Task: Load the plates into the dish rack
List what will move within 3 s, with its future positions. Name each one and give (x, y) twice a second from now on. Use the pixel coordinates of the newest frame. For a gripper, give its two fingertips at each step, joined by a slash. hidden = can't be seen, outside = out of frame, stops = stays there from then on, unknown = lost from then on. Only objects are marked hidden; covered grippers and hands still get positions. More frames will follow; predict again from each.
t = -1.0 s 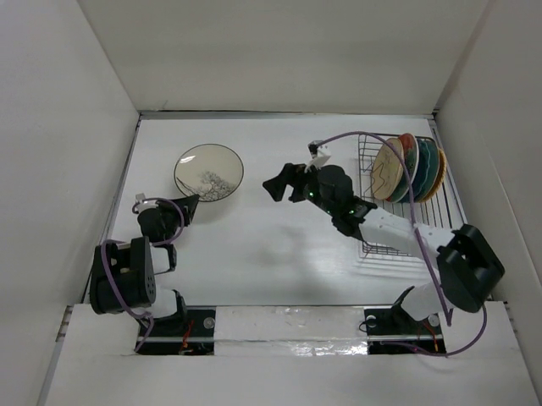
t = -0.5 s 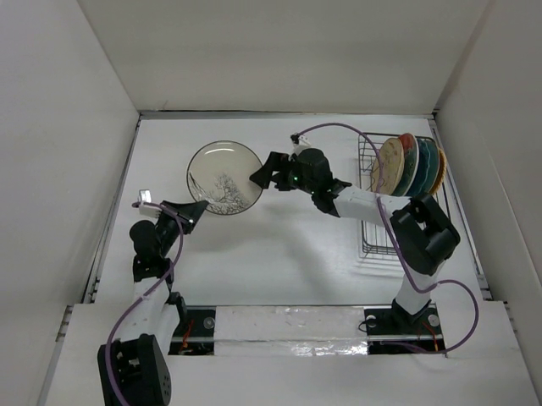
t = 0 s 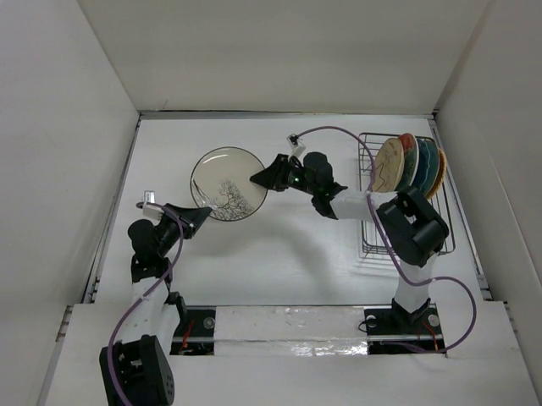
cream plate with tree pattern: (229, 184) (266, 162) (383, 125) (392, 157) (379, 176) (378, 175) (380, 170)
robot's left gripper: (209, 208)/(210, 207) (215, 194)/(226, 193) (216, 201)/(236, 207) (208, 202)/(230, 206) (208, 203)/(230, 206) (206, 202)/(228, 206) (201, 198)/(224, 201)
robot's right gripper: (249, 180)/(251, 180) (292, 151)/(293, 151) (401, 125)/(401, 125) (410, 135)/(410, 135) (388, 160)/(388, 160) (376, 145)/(407, 152) (344, 160)/(344, 160)

